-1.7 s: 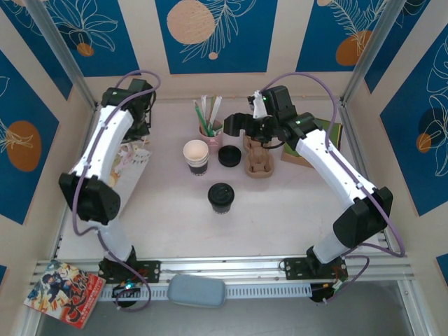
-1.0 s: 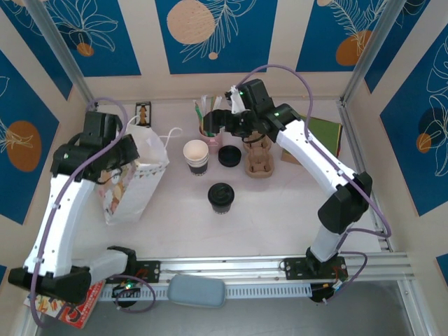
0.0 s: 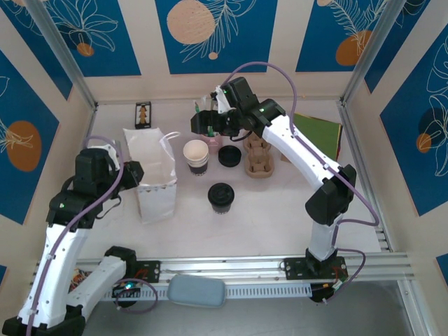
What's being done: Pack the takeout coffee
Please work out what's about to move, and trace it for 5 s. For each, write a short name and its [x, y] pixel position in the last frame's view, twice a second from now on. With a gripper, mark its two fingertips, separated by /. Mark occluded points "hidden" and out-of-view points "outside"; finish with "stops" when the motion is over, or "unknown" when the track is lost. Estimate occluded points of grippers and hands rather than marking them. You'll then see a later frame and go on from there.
white printed paper bag: [153, 174] [148, 176] [146, 176] [146, 176] [146, 176] [147, 176] [149, 170] [151, 165] stops
robot's left gripper: [132, 169]/[139, 166] [113, 174]/[139, 164] [94, 164]/[123, 152] [117, 137]/[144, 124] [137, 131]/[154, 122] [150, 135]/[156, 132] [170, 131]/[173, 129] [173, 124]/[177, 123] [156, 123]/[178, 114] [178, 104]/[208, 100] [227, 126]/[254, 127]
robot's right gripper: [194, 129]/[215, 130] [193, 128]/[215, 128] [198, 128]/[221, 129] [220, 128]/[245, 130] [228, 132]/[253, 135] [238, 133]/[263, 136] [240, 133]/[265, 137] [240, 132]/[264, 137] [239, 132]/[264, 137] [249, 135]/[274, 140] [281, 152]/[305, 162]

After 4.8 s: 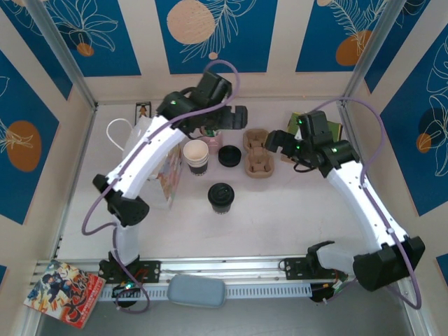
brown pulp cup carrier: [258, 153] [258, 153] [258, 153] [258, 165] [258, 168] [258, 168] [258, 168] [256, 171] [255, 173] [253, 176] [252, 178]
brown pulp cup carrier: [258, 155] [258, 155] [258, 155] [258, 166] [258, 169] [258, 169] [258, 169] [256, 172] [255, 175] [253, 178] [252, 179]
robot's left gripper: [212, 118]/[241, 118] [240, 135]/[267, 135] [241, 136]/[268, 136] [241, 136]/[268, 136] [246, 146]/[263, 145] [250, 157]/[262, 158] [254, 159]/[265, 162] [254, 162]/[265, 165] [253, 166]/[262, 169] [248, 170]/[259, 174] [249, 173]/[257, 176]
robot's right gripper: [271, 143]/[296, 152] [280, 164]/[291, 171] [266, 168]/[276, 173] [261, 183]/[271, 187] [273, 175]/[284, 181] [288, 180]/[300, 188] [288, 183]/[299, 190] stops

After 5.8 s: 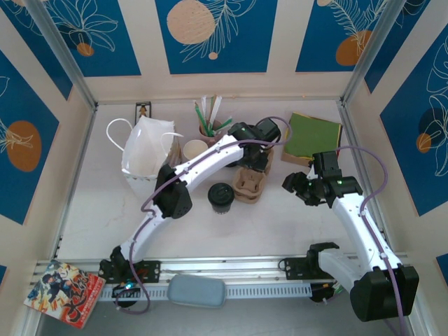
brown pulp cup carrier: [253, 172] [252, 153] [250, 133] [231, 114] [188, 98] [153, 102] [149, 114] [150, 130] [150, 142] [150, 149] [149, 153]
robot's left gripper: [251, 165]/[258, 168] [255, 152]/[263, 154] [255, 134]/[263, 136] [231, 109]/[241, 112] [179, 95]/[189, 97] [143, 97]/[154, 99] [143, 109]/[153, 112] [142, 125]/[152, 127] [141, 140]/[150, 142] [145, 148]/[153, 150] [146, 149]/[154, 151]
robot's right gripper: [287, 186]/[299, 194] [287, 185]/[299, 192] [285, 177]/[297, 185] [266, 162]/[284, 168] [251, 156]/[273, 161] [245, 156]/[268, 161] stops

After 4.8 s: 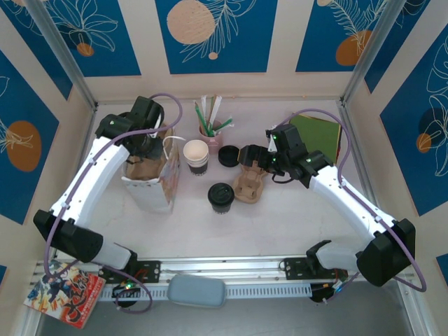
brown pulp cup carrier: [149, 154] [150, 154] [148, 158] [148, 161] [148, 163] [151, 162] [151, 163] [151, 164] stops
robot's left gripper: [145, 149]/[154, 151] [147, 152]/[155, 153] [145, 156]/[153, 157] [146, 160]/[154, 161] [148, 164]/[156, 166] [149, 161]/[157, 163] [152, 165]/[159, 166] stops

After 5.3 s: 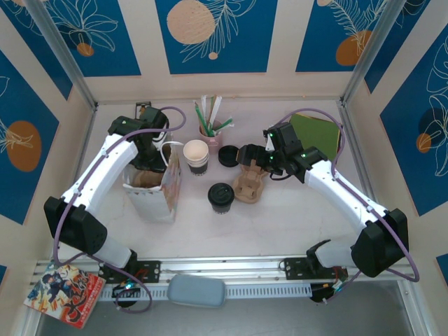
brown pulp cup carrier: [150, 167] [152, 166] [153, 169] [153, 171] [153, 171] [153, 171] [154, 171] [154, 171] [156, 173] [158, 176] [159, 177]
robot's right gripper: [241, 158]/[264, 164] [238, 157]/[260, 162] [229, 157]/[252, 160] stops

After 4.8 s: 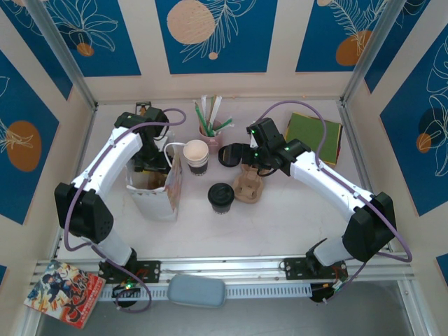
robot's left gripper: [149, 173]/[166, 174] [149, 173]/[166, 174] [149, 173]/[166, 174] [149, 173]/[166, 174] [149, 172]/[165, 174] [148, 170]/[165, 172] [148, 163]/[163, 164] [150, 157]/[161, 157] [149, 150]/[160, 150] [147, 151]/[158, 151] [144, 153]/[156, 153]
robot's right gripper: [229, 157]/[253, 159] [229, 157]/[253, 159] [230, 156]/[253, 159] [230, 156]/[253, 159] [230, 156]/[253, 159] [230, 156]/[253, 159] [229, 155]/[252, 158] [228, 156]/[252, 158] [224, 156]/[247, 157] [221, 156]/[245, 156] [219, 157]/[243, 157]

